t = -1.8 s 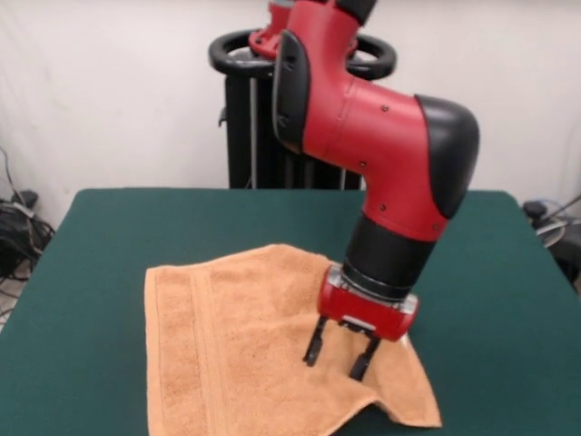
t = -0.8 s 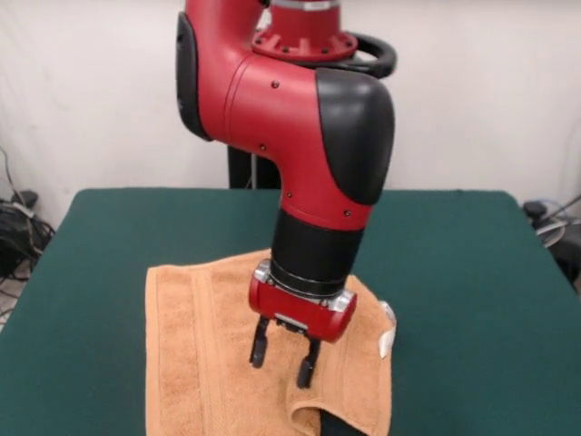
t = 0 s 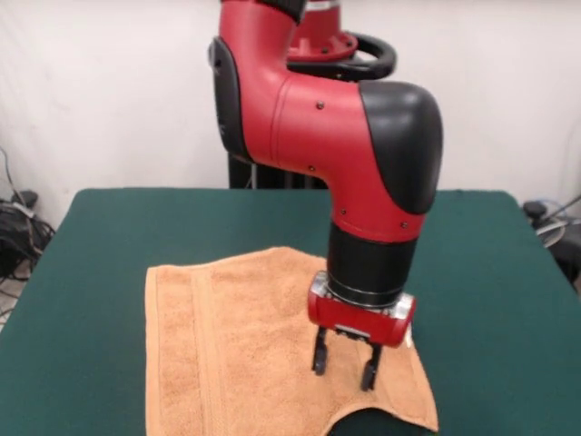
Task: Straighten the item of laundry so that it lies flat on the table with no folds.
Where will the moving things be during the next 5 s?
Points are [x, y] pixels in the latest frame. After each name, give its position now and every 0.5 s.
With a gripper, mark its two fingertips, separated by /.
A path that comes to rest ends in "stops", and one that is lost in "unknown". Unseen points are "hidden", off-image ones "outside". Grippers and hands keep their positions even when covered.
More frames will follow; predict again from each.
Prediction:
gripper: [361, 385]/[327, 374] [429, 386]/[393, 378] [477, 343]/[441, 339] [508, 277]/[466, 275] [396, 292]/[355, 285] [257, 312]/[221, 303] [184, 302]/[152, 292] [184, 304]/[156, 296] [186, 309]/[161, 303] [180, 309]/[180, 309] [181, 309]/[181, 309]

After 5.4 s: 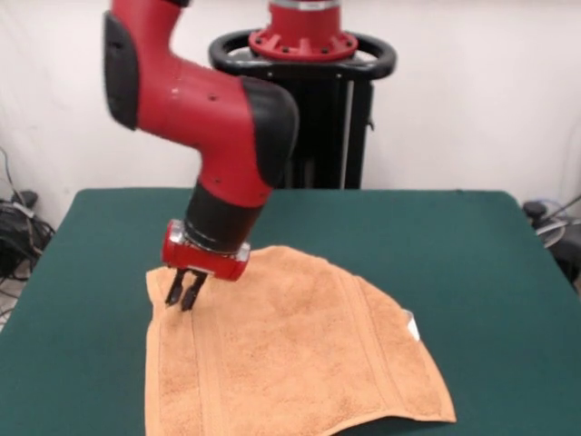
orange towel: [279, 350] [267, 333] [222, 312] [218, 314] [215, 313] [208, 313] [199, 314] [188, 317] [180, 319] [177, 321] [175, 321]
gripper: [181, 306]/[181, 306] [176, 272]/[176, 272] [146, 237]/[146, 237] [143, 258]/[143, 258] [134, 267]/[134, 267] [121, 268]/[121, 268] [107, 273]/[107, 273] [87, 283]/[87, 283] [78, 288]/[78, 288] [73, 292]/[73, 292] [71, 293]/[68, 291]

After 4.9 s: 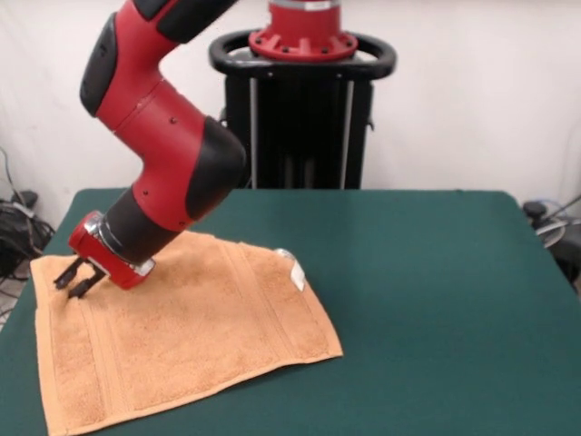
orange towel: [175, 321] [175, 321] [176, 321] [176, 322] [177, 322] [180, 324] [194, 328] [218, 330] [234, 331] stops
gripper: [72, 292]/[69, 290] [71, 294]/[68, 292] [72, 296]/[68, 294] [74, 296]/[71, 295] [77, 299]/[73, 297] [84, 305]/[80, 304] [104, 322]/[100, 321] [155, 336]/[147, 334] [173, 348]/[163, 345] [171, 349]/[156, 345] [176, 347]/[156, 340]

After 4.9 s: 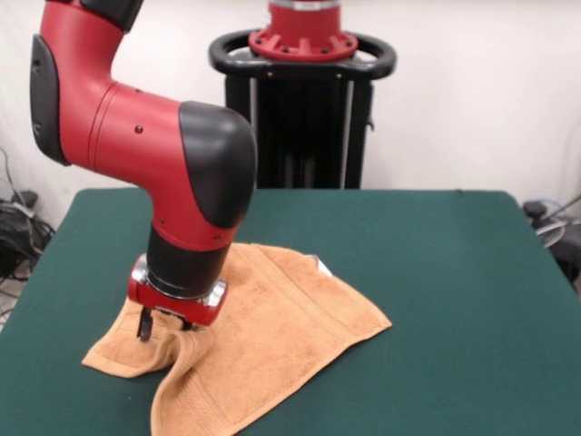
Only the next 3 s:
orange towel: [235, 329] [246, 327] [255, 326] stops
gripper: [176, 347]/[156, 341] [197, 338]/[171, 331] [215, 336]/[186, 329] [218, 330]/[188, 323] [218, 333]/[188, 326] [219, 331]/[189, 324] [218, 297]/[187, 290]

